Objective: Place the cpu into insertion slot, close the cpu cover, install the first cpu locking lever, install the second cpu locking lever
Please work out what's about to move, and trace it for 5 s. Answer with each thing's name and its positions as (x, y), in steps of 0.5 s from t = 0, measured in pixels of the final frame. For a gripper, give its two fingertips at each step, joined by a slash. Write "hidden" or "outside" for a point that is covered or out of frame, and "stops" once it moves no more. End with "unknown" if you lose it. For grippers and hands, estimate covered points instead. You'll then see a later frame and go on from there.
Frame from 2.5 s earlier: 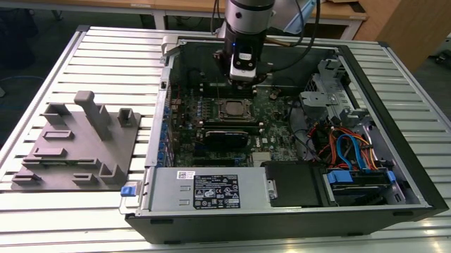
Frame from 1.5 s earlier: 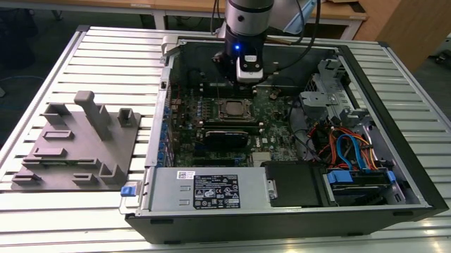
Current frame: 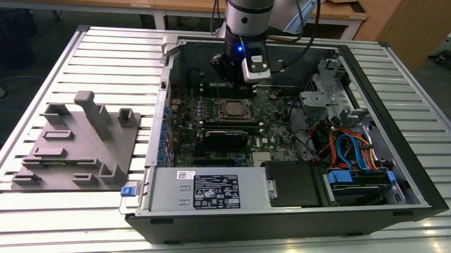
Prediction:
gripper: (235, 98)/(235, 98) (235, 98)/(235, 98) (235, 98)/(235, 98) (235, 98)/(235, 98) (235, 98)/(234, 98) (234, 98)/(234, 98) (231, 98)/(230, 98) (226, 98)/(226, 98) (226, 98)/(225, 98) (223, 98)/(222, 98) (222, 98)/(222, 98)

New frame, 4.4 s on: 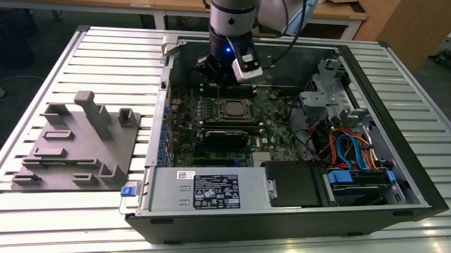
gripper: (223, 98)/(223, 98) (222, 98)/(222, 98) (221, 98)/(221, 98) (221, 98)/(221, 98) (221, 98)/(221, 98) (221, 98)/(221, 98) (220, 98)/(220, 98) (217, 98)/(217, 98) (216, 95)/(215, 95) (212, 94)/(212, 94) (212, 91)/(212, 91)

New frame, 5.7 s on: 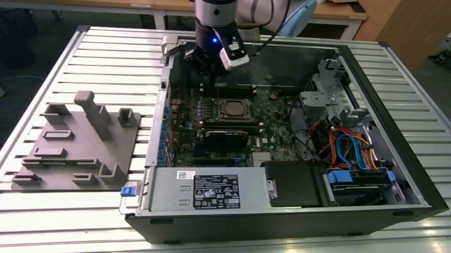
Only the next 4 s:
metal cpu locking lever: (218, 92) (218, 92) (219, 92) (219, 92) (220, 92) (223, 93) (225, 93) (228, 94) (230, 94)

